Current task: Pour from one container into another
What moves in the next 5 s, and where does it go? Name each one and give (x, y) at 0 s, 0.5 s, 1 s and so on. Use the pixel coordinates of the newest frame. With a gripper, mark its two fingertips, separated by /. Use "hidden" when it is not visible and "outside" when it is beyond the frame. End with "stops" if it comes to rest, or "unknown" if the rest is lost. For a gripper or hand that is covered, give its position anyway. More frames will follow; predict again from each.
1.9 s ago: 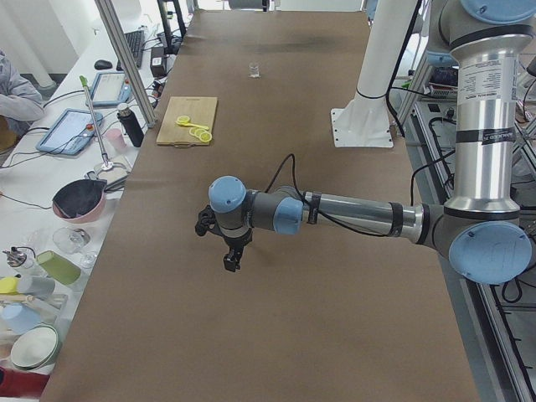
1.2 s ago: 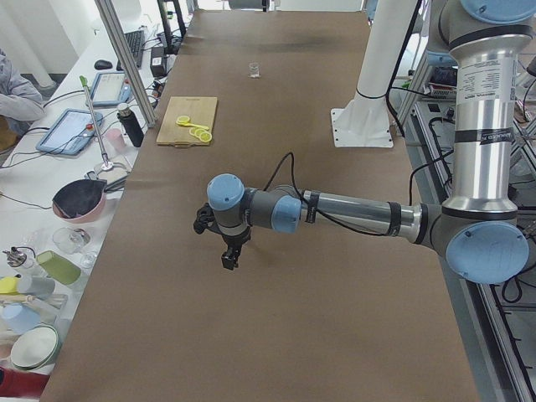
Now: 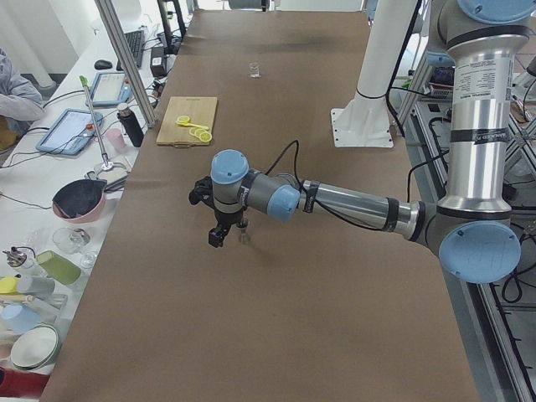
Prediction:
robot's left gripper: (220, 244)/(237, 223) (219, 239)/(238, 220) (222, 233)/(240, 215) (226, 227)/(243, 208) (224, 229)/(239, 209) (232, 213)/(246, 193) (231, 219)/(243, 200) (237, 223)/(248, 203) (249, 224)/(258, 206) (248, 231)/(255, 212) (248, 231)/(254, 213)
robot's right gripper: (265, 15)/(267, 8) (263, 16)/(265, 8) (263, 17)/(265, 9) (258, 19)/(260, 12) (249, 21)/(249, 14) (245, 29)/(242, 22) (246, 45)/(239, 39) (258, 45)/(248, 42) (267, 49)/(253, 46) (269, 53)/(254, 50) (271, 61)/(256, 59)

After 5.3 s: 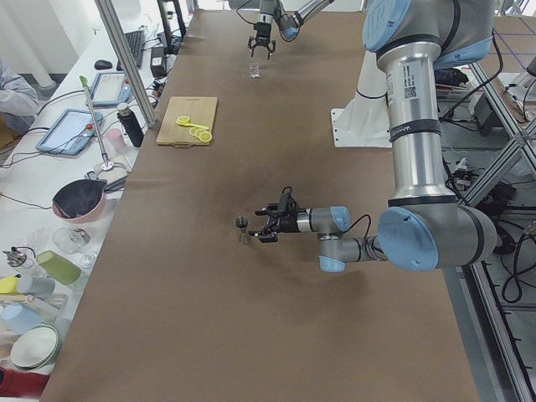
small clear glass: (255, 70) (255, 70) (255, 70) (255, 70) (254, 70) (254, 70) (254, 70) (250, 64) (244, 56) (238, 45) (232, 32)
steel jigger: (243, 230) (243, 230) (243, 230) (243, 230) (243, 230) (243, 230) (243, 230) (242, 230) (241, 213) (239, 182) (236, 140)
robot's left gripper: (250, 233)/(256, 214) (250, 234)/(256, 217) (248, 239)/(252, 221) (245, 245)/(247, 227) (244, 246)/(245, 228) (242, 243)/(242, 227) (239, 242)/(239, 227) (238, 237)/(237, 229) (238, 224)/(237, 219) (235, 188)/(235, 184) (234, 141)/(235, 138)
robot's right gripper: (269, 63)/(254, 60) (263, 66)/(249, 64) (264, 70)/(249, 68) (263, 72)/(249, 70) (261, 74)/(247, 73) (260, 75)/(248, 74) (258, 76)/(250, 75) (255, 71)/(246, 70) (248, 62)/(240, 61) (242, 54)/(233, 52) (235, 41)/(227, 38)

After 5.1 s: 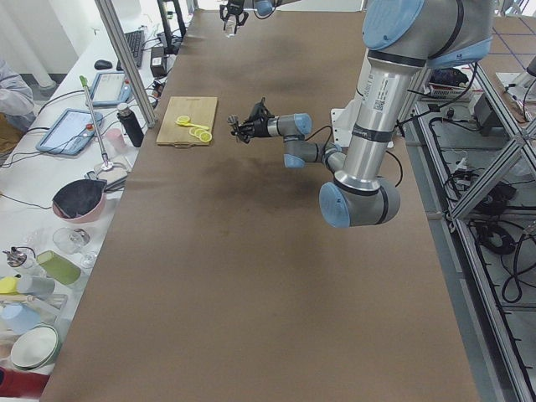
small clear glass: (230, 28) (230, 30) (229, 31) (229, 32) (226, 43) (230, 52) (239, 58) (248, 60) (257, 59) (264, 58) (263, 59)
steel jigger: (235, 128) (238, 119) (241, 110) (244, 101) (251, 98) (256, 96) (261, 96) (263, 95) (264, 93) stops
robot's left gripper: (232, 133)/(234, 130) (233, 120)/(235, 117) (235, 113)/(237, 110) (241, 105)/(244, 103) (246, 99)/(249, 97) (255, 102)/(258, 100) (259, 103)/(262, 101) (259, 96)/(262, 94) stops
robot's right gripper: (236, 37)/(227, 34) (239, 29)/(230, 27) (239, 35)/(229, 32) (235, 40)/(225, 37) (231, 51)/(221, 49) (236, 62)/(226, 61) (244, 66)/(234, 66) (261, 71)/(251, 71) (271, 65)/(261, 66) stops

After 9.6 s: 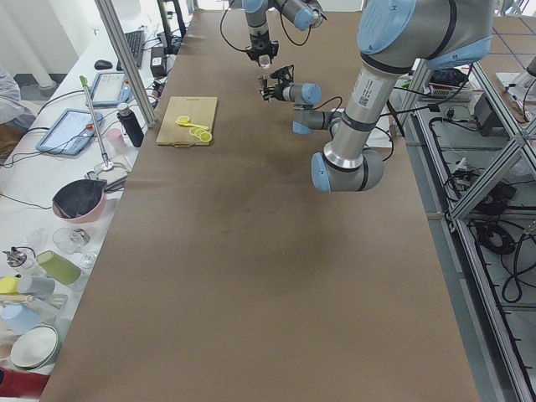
small clear glass: (265, 62) (264, 63) (263, 64) (263, 65) (261, 65) (259, 59) (256, 52) (255, 41) (257, 23) (256, 12) (255, 4)
steel jigger: (265, 89) (265, 89) (265, 89) (265, 89) (265, 89) (265, 89) (265, 89) (265, 89) (261, 91) (244, 103) (228, 119)
robot's left gripper: (262, 92)/(265, 90) (262, 92)/(265, 90) (262, 92)/(265, 90) (262, 92)/(265, 90) (262, 92)/(265, 90) (262, 92)/(265, 91) (262, 92)/(265, 91) (262, 92)/(265, 91) (261, 93)/(264, 92) (240, 103)/(242, 101) (224, 121)/(227, 119)
robot's right gripper: (272, 66)/(262, 68) (269, 68)/(259, 70) (269, 69)/(259, 72) (270, 68)/(260, 71) (268, 67)/(259, 71) (267, 65)/(258, 69) (263, 60)/(253, 64) (261, 46)/(252, 49) (264, 30)/(254, 32) (264, 17)/(254, 18) (262, 10)/(252, 10)

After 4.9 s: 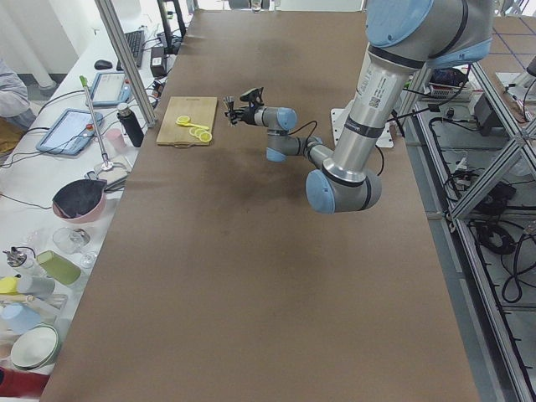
small clear glass: (255, 4) (253, 3) (251, 5) (247, 13) (243, 21) (239, 29) (236, 32) (234, 34) (231, 36) (233, 42) (237, 49)
steel jigger: (231, 111) (221, 137) (215, 164) (219, 197) (214, 214) (206, 224) (210, 230) (219, 234) (227, 237) (232, 242) (234, 248)
robot's left gripper: (226, 115)/(229, 113) (213, 137)/(216, 135) (210, 165)/(214, 163) (213, 195)/(217, 193) (210, 222)/(214, 219) (197, 232)/(200, 227) (197, 231)/(199, 226) (203, 228)/(203, 223) (222, 238)/(222, 234) (229, 254)/(228, 249) (230, 255)/(229, 250)
robot's right gripper: (262, 12)/(253, 12) (261, 8)/(252, 7) (256, 12)/(247, 11) (252, 22)/(243, 22) (250, 29)/(242, 30) (244, 38)/(236, 38) (241, 38)/(233, 39) (238, 38)/(231, 39) (236, 42)/(228, 42) (237, 51)/(229, 51) (242, 56)/(234, 55)

